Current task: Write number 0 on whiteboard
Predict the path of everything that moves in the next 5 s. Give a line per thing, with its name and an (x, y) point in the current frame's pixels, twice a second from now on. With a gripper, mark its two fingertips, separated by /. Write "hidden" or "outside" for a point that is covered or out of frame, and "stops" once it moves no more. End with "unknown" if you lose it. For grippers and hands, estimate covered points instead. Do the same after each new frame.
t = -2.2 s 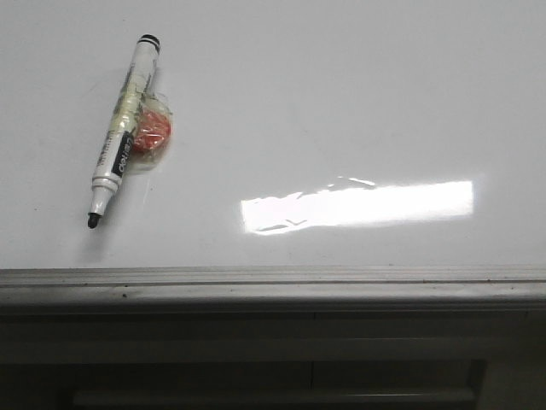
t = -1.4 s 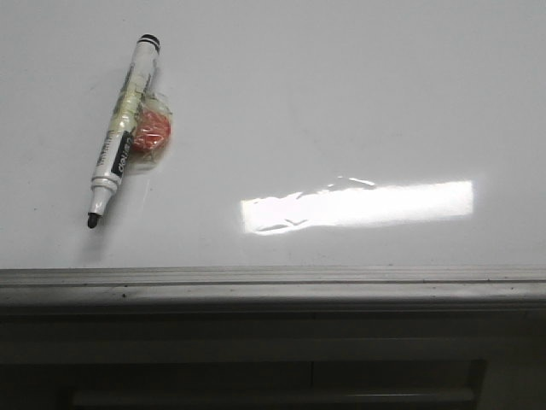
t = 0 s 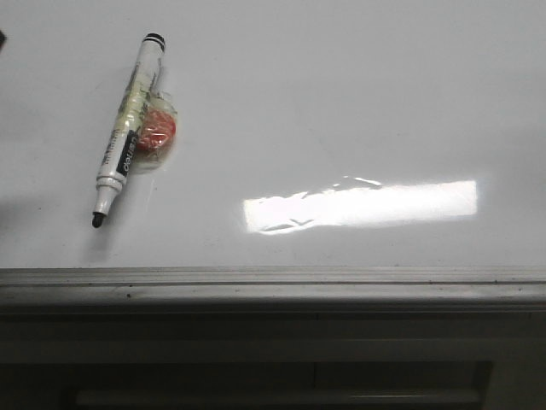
white marker with taped red magnet: (133, 129) (133, 129) (161, 89) (188, 49) (202, 31) (194, 44) (265, 33) (376, 11) (369, 25) (355, 85) (356, 124)
left gripper: outside (114, 169)/(58, 181) (123, 156)/(78, 164) (131, 143)/(97, 147) (132, 140)/(105, 141) (122, 152)/(95, 153) (118, 149)/(90, 150) outside outside outside outside
right gripper: outside outside outside outside outside (181, 38)/(196, 31) (183, 34)/(198, 26) outside outside outside (349, 115)/(361, 115)

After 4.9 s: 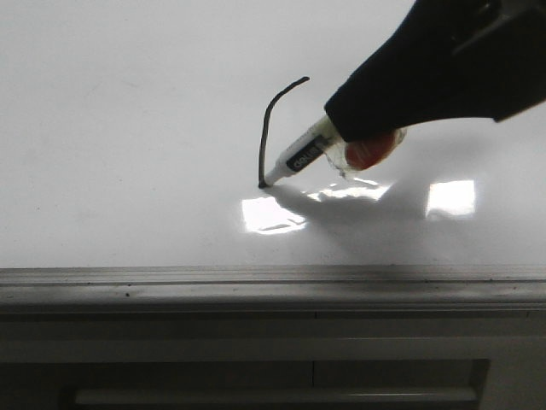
white marker with taped red magnet: (343, 132) (409, 92) (475, 51) hidden hidden hidden hidden hidden hidden hidden (125, 75)
right gripper: (336, 123)/(348, 123) (400, 83)/(412, 83) (465, 44)/(477, 44) outside outside outside outside outside outside outside outside

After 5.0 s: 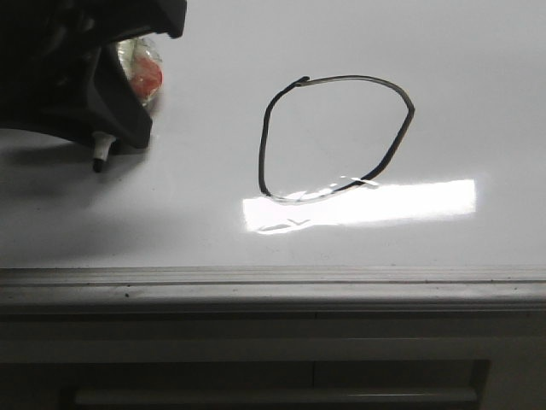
white marker with taped red magnet: (125, 75) (144, 67) (158, 92) (158, 94) (154, 92) stops
left gripper: (145, 137)/(114, 142) (168, 126)/(138, 135) (189, 126)/(159, 137) (251, 97)/(150, 132) outside outside outside outside outside outside outside

